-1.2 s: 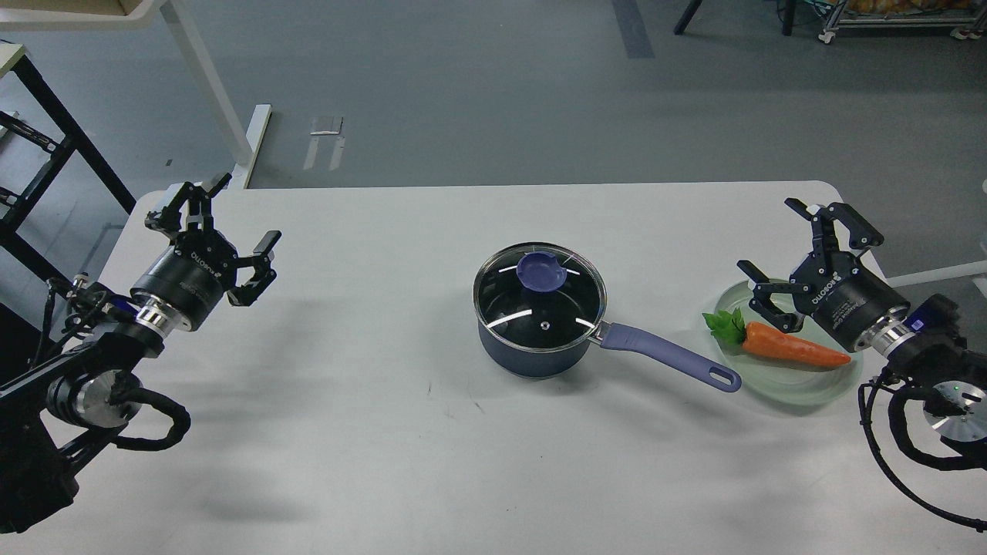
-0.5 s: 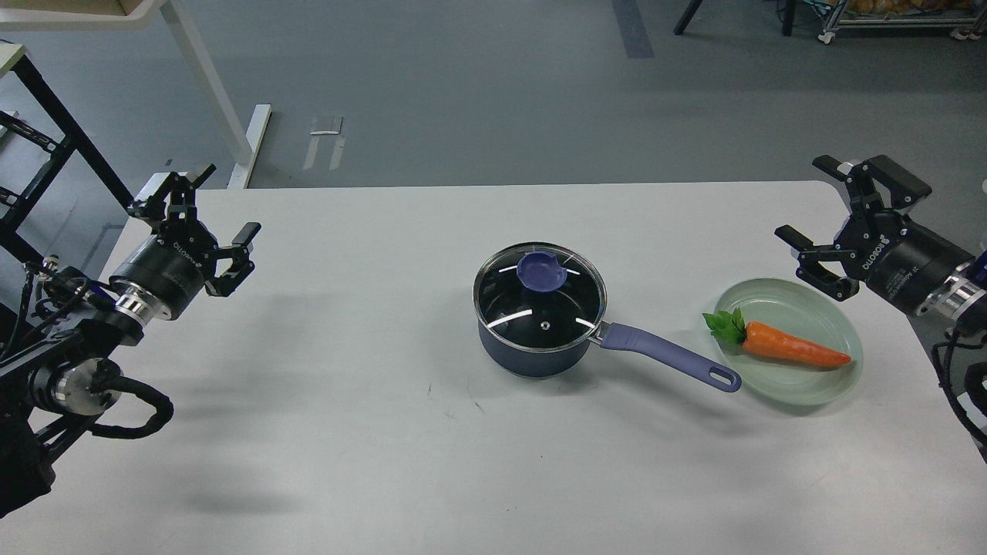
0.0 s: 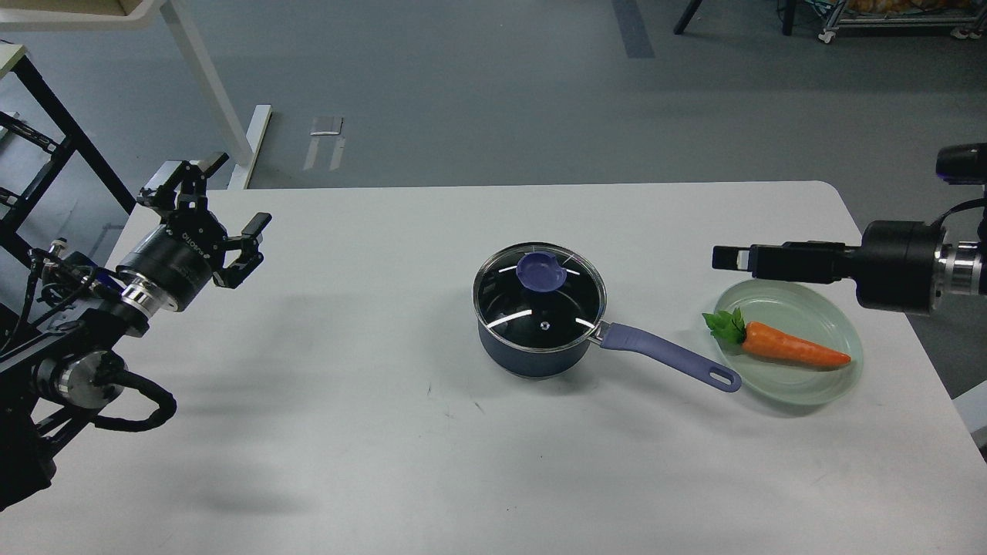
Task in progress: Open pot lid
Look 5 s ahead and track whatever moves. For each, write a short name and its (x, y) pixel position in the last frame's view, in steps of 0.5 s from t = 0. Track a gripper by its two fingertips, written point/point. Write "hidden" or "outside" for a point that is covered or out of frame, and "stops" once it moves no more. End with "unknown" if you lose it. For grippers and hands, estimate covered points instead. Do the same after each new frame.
robot's left gripper: (223, 156)/(264, 212) (227, 152)/(268, 209) (231, 150)/(273, 206) (233, 149)/(275, 206) (244, 148)/(283, 206) (330, 125)/(331, 173) (515, 226)/(478, 185) (560, 279)/(530, 226) (568, 298)/(539, 244) (568, 299)/(539, 247) (576, 304)/(551, 260)
robot's right gripper: (716, 236)/(748, 241) (673, 352)/(705, 311) (660, 374)/(681, 323) (653, 387)/(669, 345) (655, 380)/(664, 357) stops

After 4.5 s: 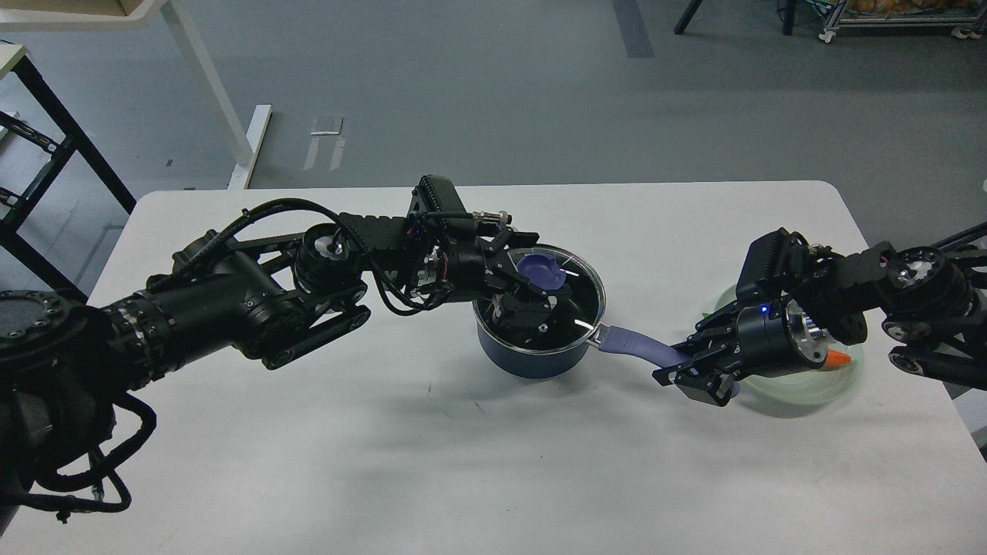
glass lid with blue knob: (538, 298) (544, 303) (550, 290) (429, 276) (292, 304) (236, 350) (231, 365) stops
robot's left gripper: (569, 300)/(540, 248) (577, 302)/(555, 264) (583, 288)/(570, 266) (485, 228)/(471, 205) (293, 302)/(276, 284) (254, 345)/(234, 325) (253, 358)/(211, 319) (274, 253)/(231, 248) (215, 130)/(223, 191) (194, 86)/(226, 155) (201, 104)/(246, 167)
robot's right gripper: (654, 381)/(662, 360) (654, 385)/(662, 365) (654, 385)/(663, 365) (655, 384)/(664, 364) (656, 383)/(664, 363) (656, 383)/(664, 363) (655, 383)/(664, 363) (655, 384)/(665, 361) (666, 370)/(692, 323) (662, 152)/(693, 166) (768, 60)/(736, 129)

